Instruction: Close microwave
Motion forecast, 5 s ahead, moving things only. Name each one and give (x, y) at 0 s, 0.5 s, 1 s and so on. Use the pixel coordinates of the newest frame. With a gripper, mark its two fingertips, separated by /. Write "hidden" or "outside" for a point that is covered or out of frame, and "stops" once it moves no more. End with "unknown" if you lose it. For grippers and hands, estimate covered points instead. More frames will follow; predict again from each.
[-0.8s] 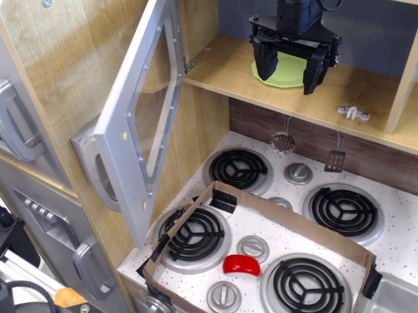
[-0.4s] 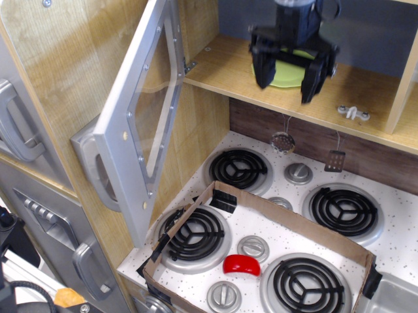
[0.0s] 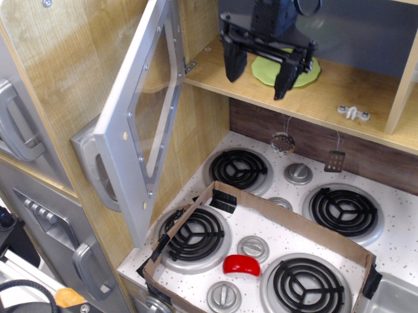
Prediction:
grey microwave door: (141, 114) (141, 114) (141, 114) (141, 114) (141, 114) (153, 118) (192, 119) (241, 109) (280, 88) (290, 74) (291, 68)
black robot gripper: (232, 82)/(278, 99) (186, 34)/(229, 54) (139, 3)/(176, 27) (92, 7)/(121, 33) (63, 42)/(89, 72) (80, 74)/(108, 105) (122, 88)/(151, 117) (173, 86)/(205, 111) (223, 71)/(255, 96) (243, 59)/(275, 83) (250, 51)/(281, 74)

